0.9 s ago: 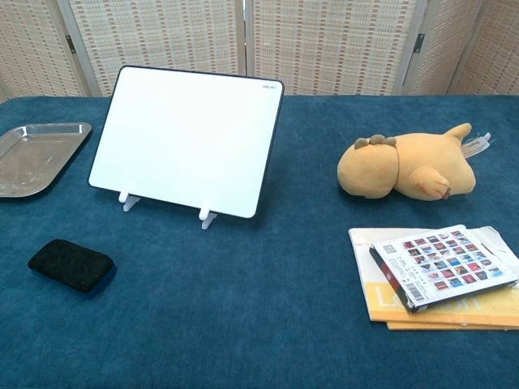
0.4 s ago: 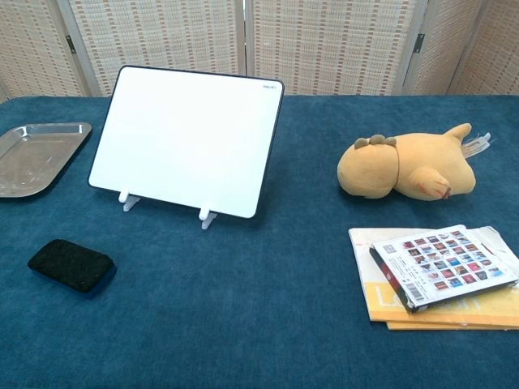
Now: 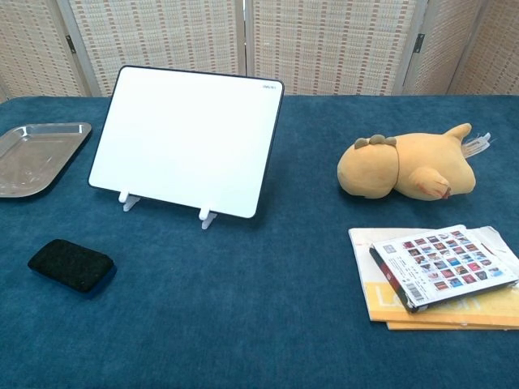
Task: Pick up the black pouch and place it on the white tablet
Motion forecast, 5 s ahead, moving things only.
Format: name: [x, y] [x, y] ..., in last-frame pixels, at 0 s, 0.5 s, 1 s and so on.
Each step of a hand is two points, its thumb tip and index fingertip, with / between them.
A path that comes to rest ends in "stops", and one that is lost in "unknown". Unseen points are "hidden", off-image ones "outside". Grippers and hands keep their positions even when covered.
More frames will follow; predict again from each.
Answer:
black pouch with blue base: [72, 267] [72, 267] [72, 267] [72, 267] [72, 267] [67, 257] [75, 164] [129, 116] [171, 127] [182, 141] [189, 141]
silver and black robot hand: outside [0, 285]/[51, 233] [58, 284]/[99, 234] [63, 288]/[101, 241] [62, 288]/[90, 250] [62, 276]/[84, 241] [76, 186]/[86, 146] [139, 139]/[138, 99] [180, 146]/[181, 110] [188, 157]/[191, 125] [194, 156]/[200, 111]

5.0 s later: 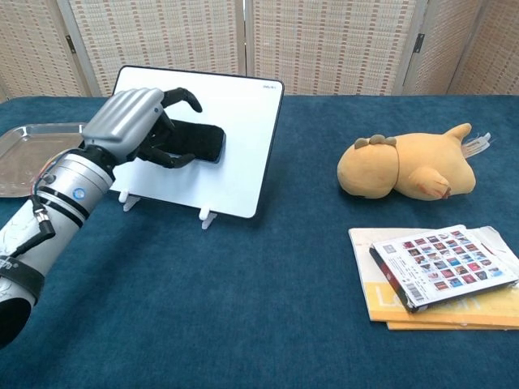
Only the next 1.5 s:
silver and black robot hand: [194, 156]/[200, 111] [136, 161]/[145, 94] [101, 164]/[112, 84] outside

